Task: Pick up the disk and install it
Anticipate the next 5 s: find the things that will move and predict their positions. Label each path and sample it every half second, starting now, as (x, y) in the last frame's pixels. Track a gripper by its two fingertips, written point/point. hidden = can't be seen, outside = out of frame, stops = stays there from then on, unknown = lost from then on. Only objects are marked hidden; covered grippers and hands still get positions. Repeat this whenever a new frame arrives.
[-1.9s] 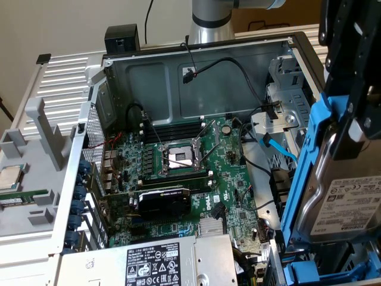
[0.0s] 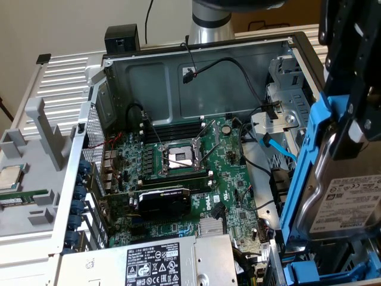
hard disk in blue caddy: (348, 175) (348, 176) (349, 177) (349, 178) (350, 179) (351, 181) (352, 184) stops
black robot gripper: (345, 159)/(340, 142) (346, 161)/(341, 144) (346, 163)/(342, 146) (347, 164)/(342, 147) (348, 166)/(343, 149) (349, 169)/(344, 152) (351, 172)/(346, 156) (351, 174)/(346, 157) stops

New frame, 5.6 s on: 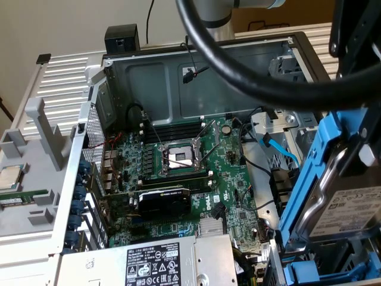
black robot gripper: (353, 176)/(348, 159) (355, 179)/(350, 162) (358, 183)/(353, 166) (357, 182)/(353, 165) (357, 181)/(352, 164) (356, 182)/(351, 165) (355, 182)/(351, 166) (355, 182)/(350, 165) (354, 181)/(349, 165) stops

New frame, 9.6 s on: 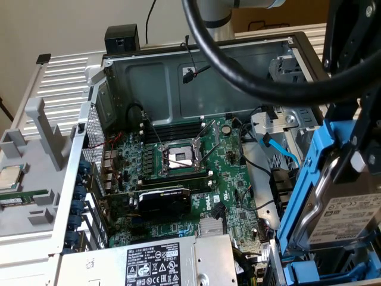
hard disk in blue caddy: (347, 192) (347, 193) (346, 194) (346, 194) (345, 195) (344, 196) (342, 197) stops
black robot gripper: (346, 183)/(341, 166) (345, 183)/(341, 167) (345, 184)/(341, 167) (345, 185)/(341, 168) (344, 186)/(339, 169) (342, 188)/(337, 171) (340, 189)/(335, 172) stops

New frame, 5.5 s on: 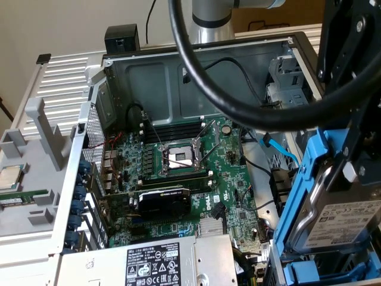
black robot gripper: (338, 191)/(333, 175) (340, 190)/(335, 173) (341, 188)/(337, 172) (343, 187)/(338, 170) (343, 187)/(338, 170) (342, 187)/(338, 170) (342, 187)/(338, 170) (342, 186)/(337, 169) (341, 185)/(337, 168) stops

